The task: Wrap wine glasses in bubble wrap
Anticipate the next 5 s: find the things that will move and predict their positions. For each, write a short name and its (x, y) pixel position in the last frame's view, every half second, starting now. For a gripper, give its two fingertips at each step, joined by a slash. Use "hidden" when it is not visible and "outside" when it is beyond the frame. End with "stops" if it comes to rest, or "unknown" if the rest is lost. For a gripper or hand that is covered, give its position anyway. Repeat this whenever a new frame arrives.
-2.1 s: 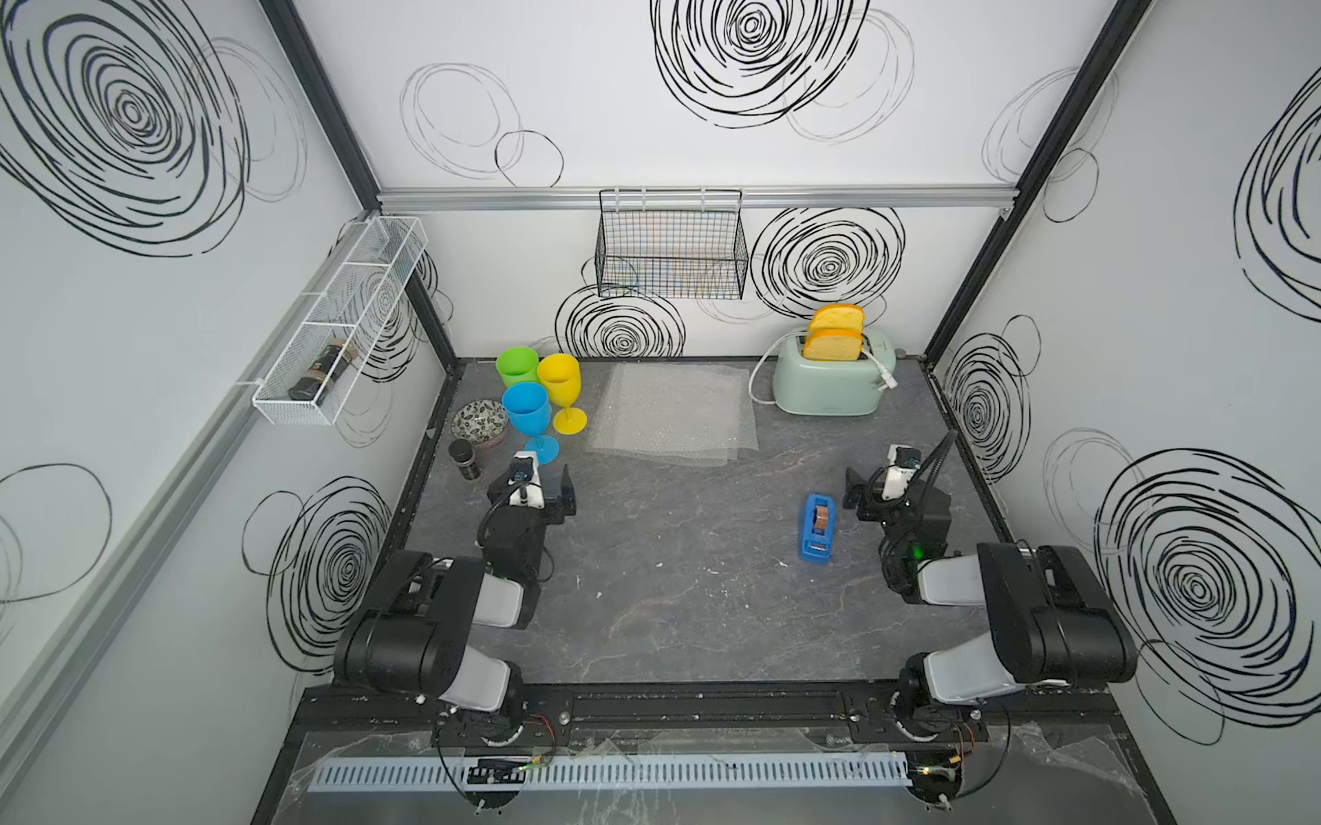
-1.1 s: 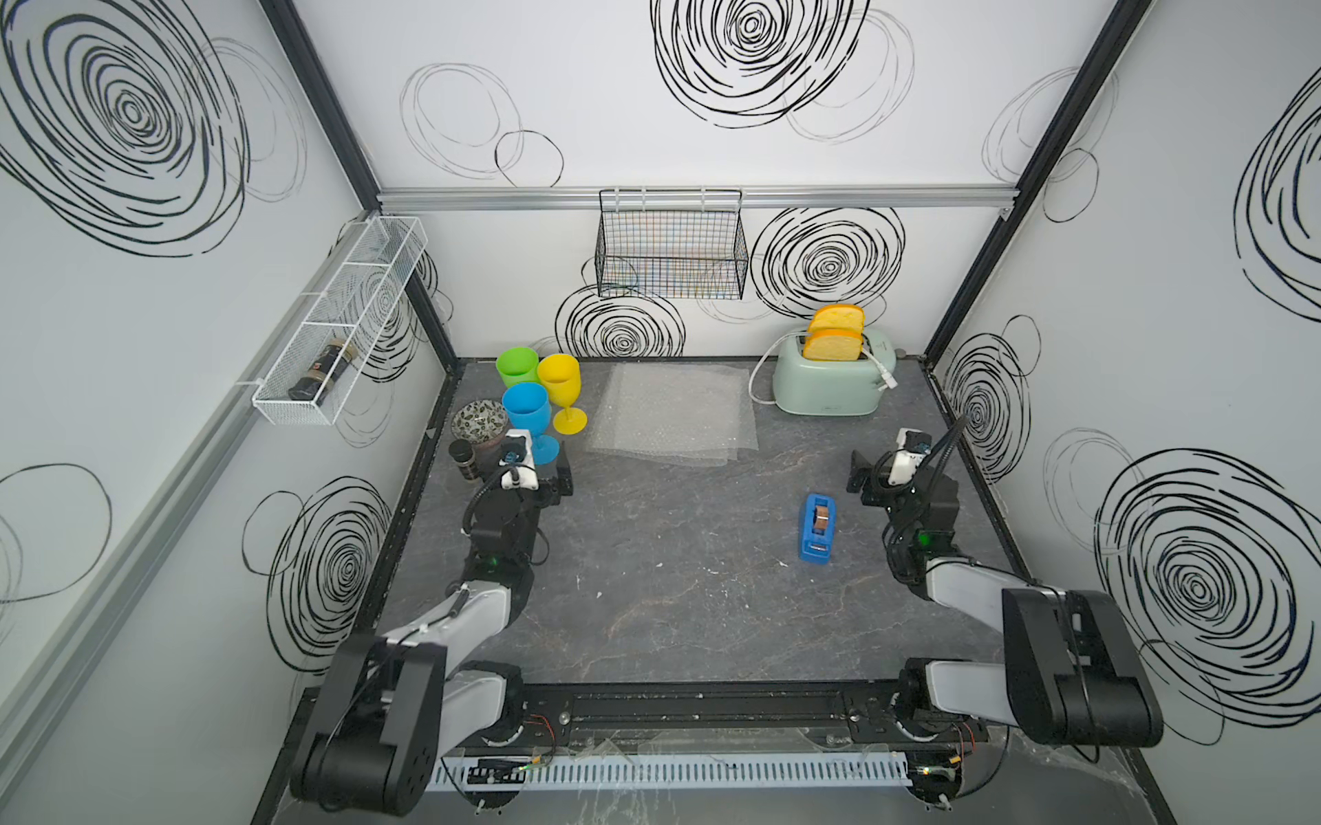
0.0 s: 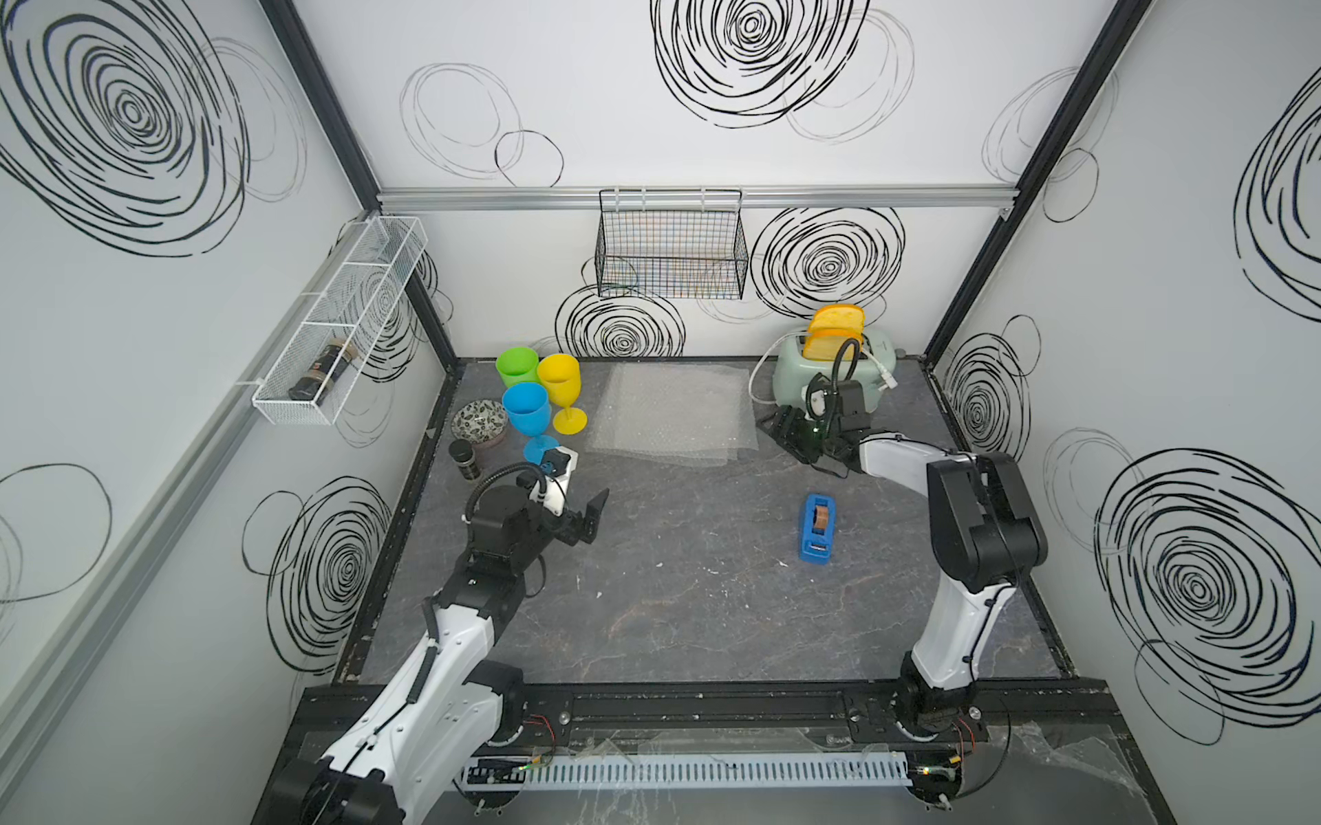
bubble wrap sheet: (677, 410) (677, 410) (677, 410) (682, 451) (687, 491) (691, 519) (696, 527) (700, 535) stops
robot's left gripper: (559, 469)/(606, 491) (562, 469)/(609, 491) (564, 469)/(610, 493) (563, 469)/(610, 492) (552, 467)/(600, 488) (553, 468)/(601, 489) (555, 468)/(603, 490) (559, 456)/(607, 479) (546, 376)/(599, 396) (527, 382)/(568, 402) (539, 399)/(563, 412)
robot's right gripper: (758, 423)/(777, 440) (751, 428)/(764, 446) (750, 435)/(754, 442) (758, 433)/(758, 434) (754, 511)/(755, 511) (766, 559)/(767, 560) (773, 570)/(774, 571) (775, 578)/(785, 586) (780, 541)/(806, 554) (829, 475)/(879, 488) (837, 476)/(888, 486)

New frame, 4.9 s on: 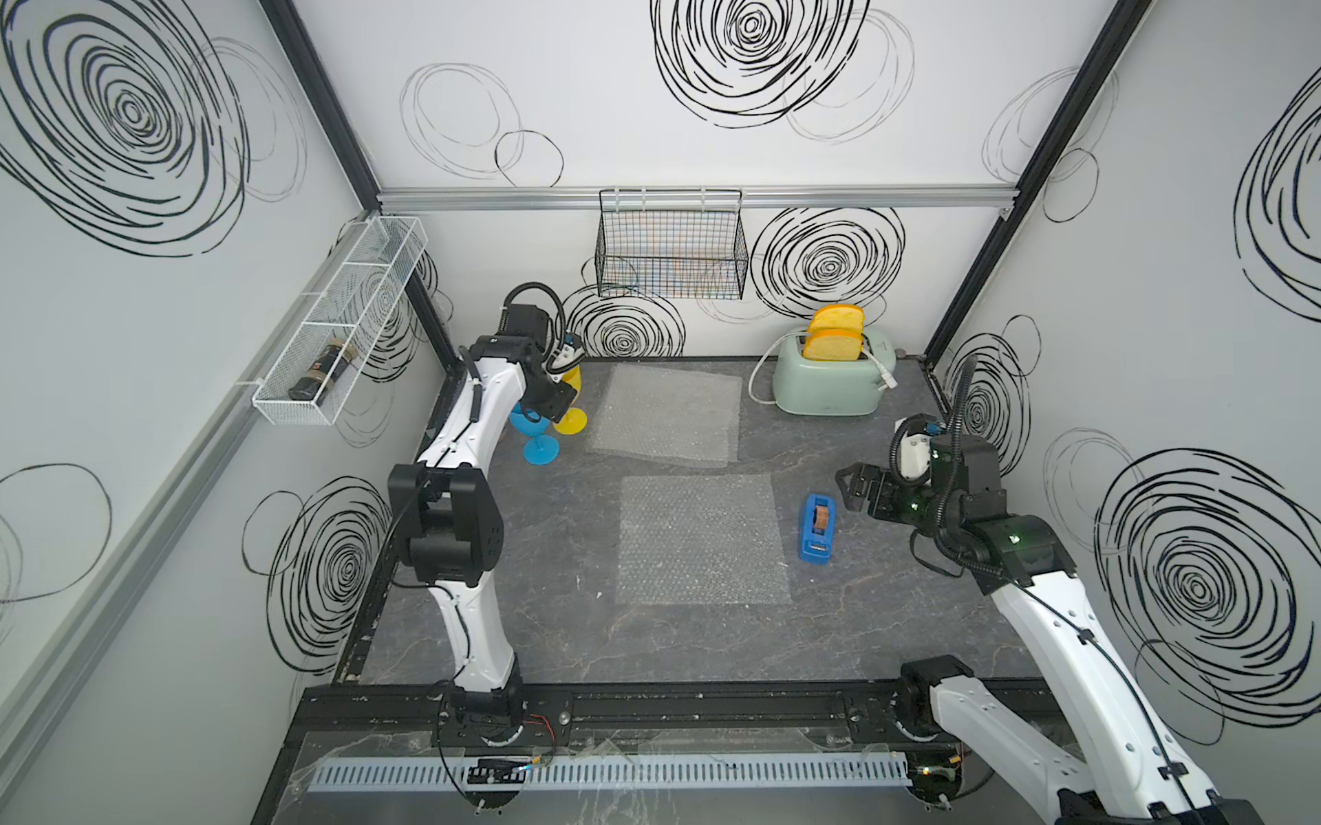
blue plastic wine glass: (531, 421) (542, 429) (567, 445) (665, 481) (695, 516) (694, 517) (708, 505) (723, 506) (719, 532) stops
robot's left gripper: (538, 396)/(565, 410) (550, 430)/(552, 432) (575, 453)/(576, 454) (654, 489)/(654, 490) (680, 521)/(680, 523) (679, 523)/(679, 528) (661, 433)/(687, 480) (659, 473)/(694, 474) (678, 502)/(713, 493) (691, 510)/(724, 500) (697, 512)/(725, 506)
robot's right gripper: (838, 475)/(888, 486) (838, 474)/(889, 482) (820, 470)/(867, 470) (743, 513)/(773, 474) (707, 541)/(718, 504) (704, 532)/(705, 528) (714, 536)/(716, 532) (721, 544)/(724, 545) (713, 561)/(716, 562) stops

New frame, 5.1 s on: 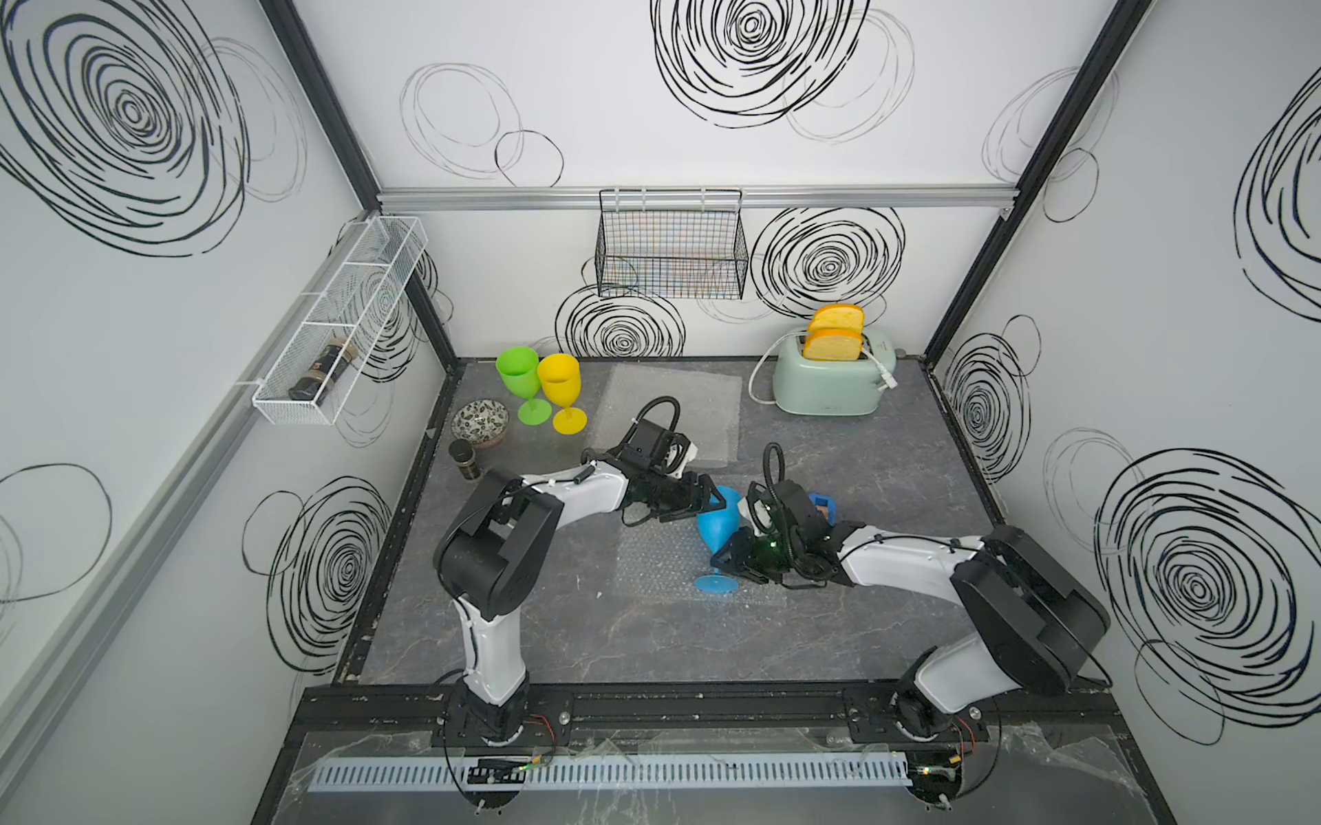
robot's right gripper: (711, 562)/(723, 568) (752, 520)/(770, 529) (762, 539)/(787, 550) (741, 535)/(758, 546) (737, 529)/(749, 538) (738, 555)/(749, 565) (740, 552)/(741, 553) (722, 543)/(724, 544) (705, 545)/(708, 545) stops

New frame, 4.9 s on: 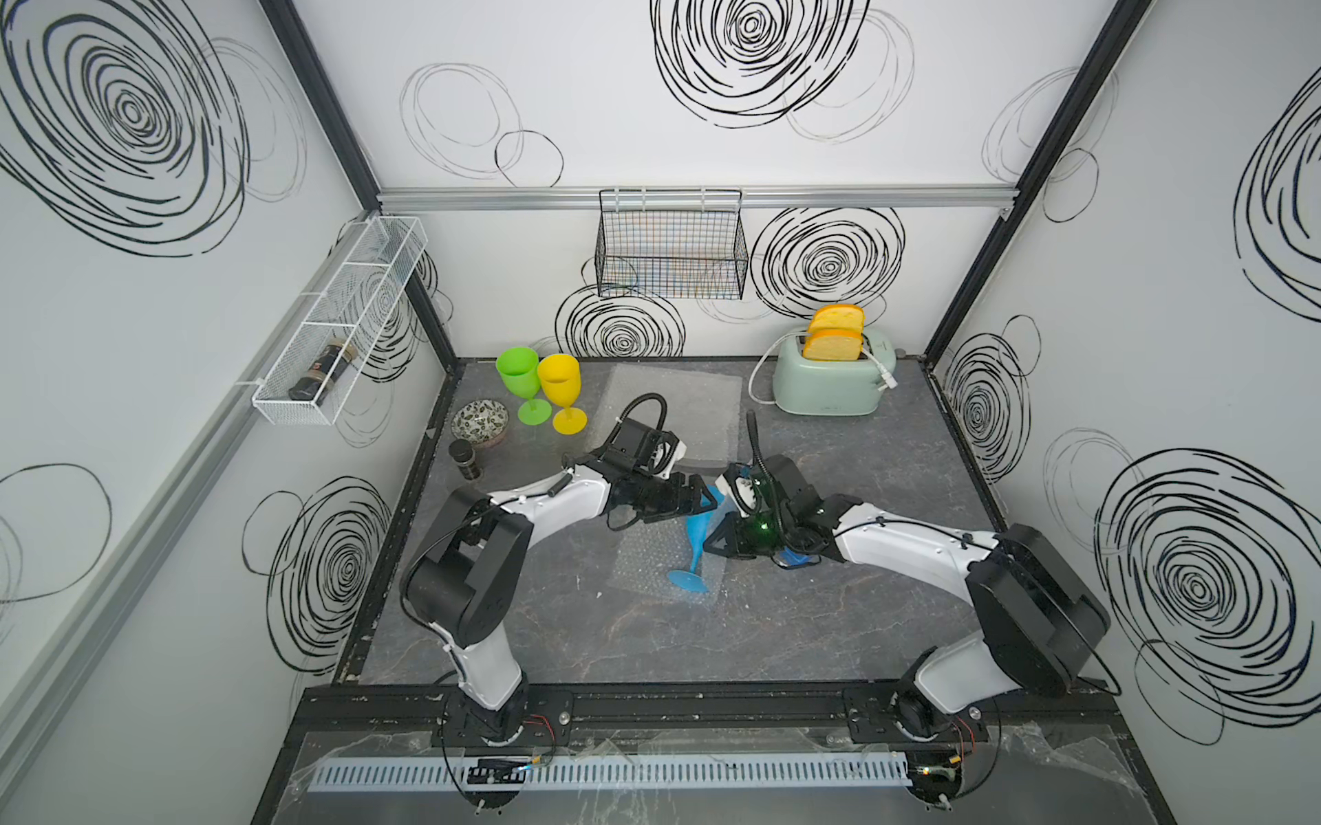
robot's left gripper: (683, 511)/(716, 505) (683, 507)/(717, 504) (684, 515)/(706, 514) (686, 516)/(704, 516) (688, 516)/(706, 517) (690, 517)/(706, 517) (678, 537)/(698, 538) (683, 569)/(687, 569) (676, 569)/(693, 570) (672, 545)/(684, 543) (681, 546)/(693, 545)
robot's right gripper: (704, 548)/(705, 548) (698, 546)/(699, 546) (696, 546)/(697, 546) (706, 529)/(721, 531) (723, 508)/(754, 522) (713, 501)/(742, 520) (708, 499)/(736, 515) (703, 500)/(732, 514) stops

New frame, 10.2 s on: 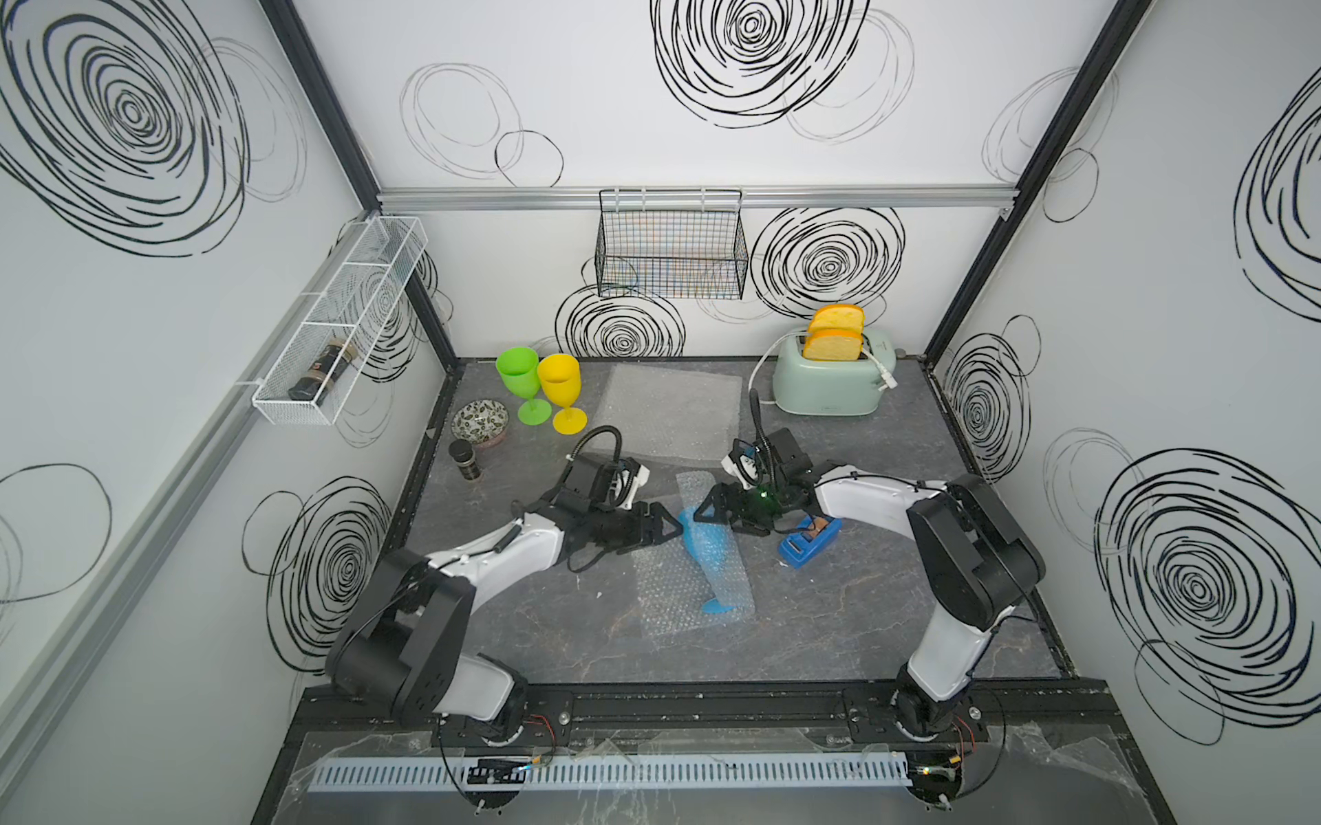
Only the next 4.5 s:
robot's left gripper: (656, 537)/(681, 529) (625, 563)/(648, 551) (645, 561)/(659, 553) (642, 557)/(658, 545) (636, 570)/(659, 555) (650, 556)/(665, 544) (654, 537)/(656, 535) (678, 523)/(679, 522) (687, 525)/(688, 524) (695, 519)/(702, 515)

